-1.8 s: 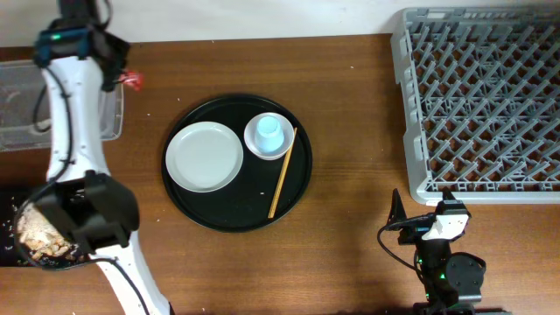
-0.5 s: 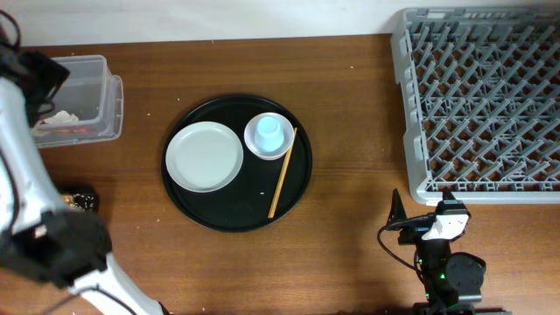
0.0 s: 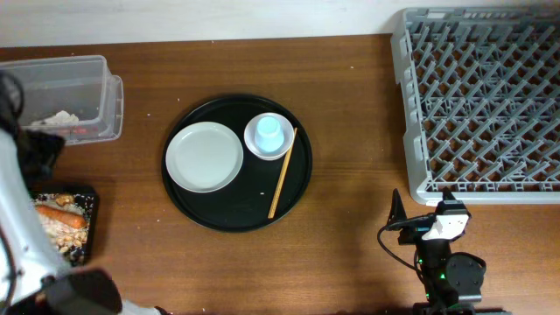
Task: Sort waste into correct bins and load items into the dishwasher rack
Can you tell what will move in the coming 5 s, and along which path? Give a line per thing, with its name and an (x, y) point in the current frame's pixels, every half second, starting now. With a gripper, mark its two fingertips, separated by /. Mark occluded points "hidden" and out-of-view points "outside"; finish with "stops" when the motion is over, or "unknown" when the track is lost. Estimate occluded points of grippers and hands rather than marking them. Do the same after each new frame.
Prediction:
light blue cup: (269, 133) (269, 133) (269, 133) (269, 133) (269, 133) (269, 133) (269, 133) (269, 133) (269, 133) (528, 60) (544, 103)
robot's left gripper: (30, 205)/(54, 161) (51, 281)/(57, 233) stops
robot's right gripper: (396, 190)/(441, 189) (396, 190)/(441, 189) (355, 219)/(366, 210) (384, 198)/(393, 197) (305, 130)/(354, 124) (248, 102)/(291, 94) (243, 130)/(281, 123) (254, 134)/(285, 127) (261, 128)/(283, 123) (528, 34)/(555, 46) (550, 83)/outside

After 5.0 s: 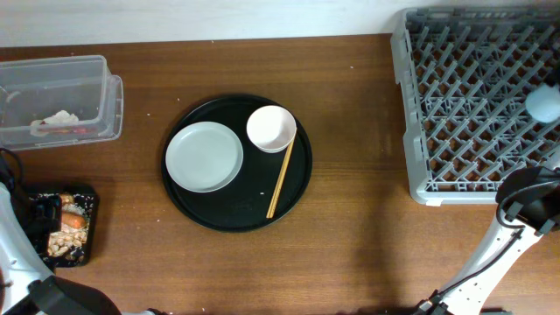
light blue cup: (544, 103) (525, 129) (525, 129) (525, 129) (525, 129) (525, 129) (525, 129) (525, 129) (525, 129) hidden (525, 129)
pale pink bowl: (271, 129) (271, 129) (271, 129) (271, 129) (313, 97) (421, 49) (486, 54) (487, 73) (494, 87) stops
robot's right gripper: (550, 83)/outside (515, 46)/(547, 66) (244, 112)/(265, 104) (239, 134)/(255, 129) (254, 123)/(254, 123) (459, 30)/(459, 30) (478, 52)/(478, 52) (490, 77)/(490, 78) (554, 36)/outside (259, 86)/(303, 82) (224, 153)/(247, 149)

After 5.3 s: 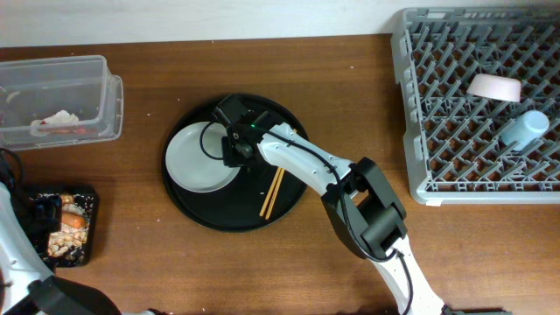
light grey plate: (204, 157) (243, 108) (320, 93) (397, 78) (455, 65) stops
wooden chopstick: (281, 174) (281, 174) (281, 174) (281, 174) (281, 174) (281, 174) (281, 174) (281, 174) (281, 174) (282, 172) (373, 117)
robot's right gripper: (232, 158)/(244, 157) (287, 97)/(287, 97) (510, 30)/(511, 30) (515, 43)/(515, 43) (464, 19)/(493, 21) (289, 108)/(328, 107) (285, 172)/(300, 175) (280, 173)/(293, 176) (280, 172)/(295, 175) (284, 171)/(287, 171) (325, 133)/(325, 133)

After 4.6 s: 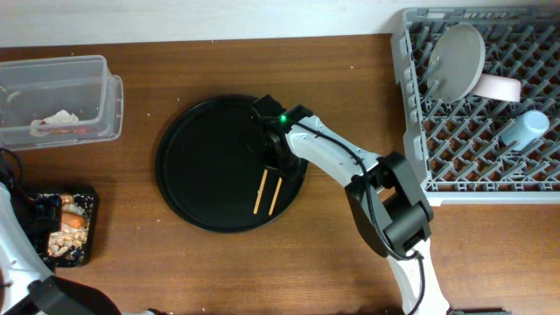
wooden chopstick: (283, 171) (396, 103) (448, 73) hidden hidden hidden hidden hidden hidden hidden hidden
wooden chopstick: (266, 169) (268, 170) (269, 171) (269, 171) (269, 171) (271, 173) (371, 87) hidden hidden hidden hidden
robot's right gripper: (284, 171)/(284, 171) (358, 104)/(359, 104) (435, 86)/(436, 86) (368, 65)/(389, 70) (260, 165)/(273, 167) (270, 176)/(272, 176) (346, 84)/(347, 84) (427, 77)/(438, 77) (429, 70)/(470, 84) (406, 211)/(452, 218) (404, 205)/(450, 213)

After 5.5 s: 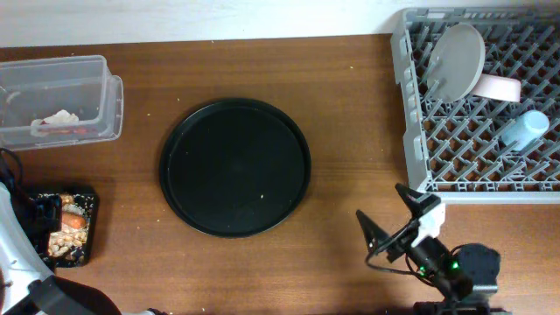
robot's left gripper: (53, 280)/(59, 233) (53, 280)/(59, 233) (53, 280)/(59, 233) (53, 280)/(59, 233) (61, 283)/(67, 221) (111, 202)/(155, 176) (142, 199)/(188, 193) (144, 199)/(193, 201) stops
robot's right gripper: (359, 211)/(395, 187) (378, 196)/(421, 186) (392, 191)/(438, 188) stops

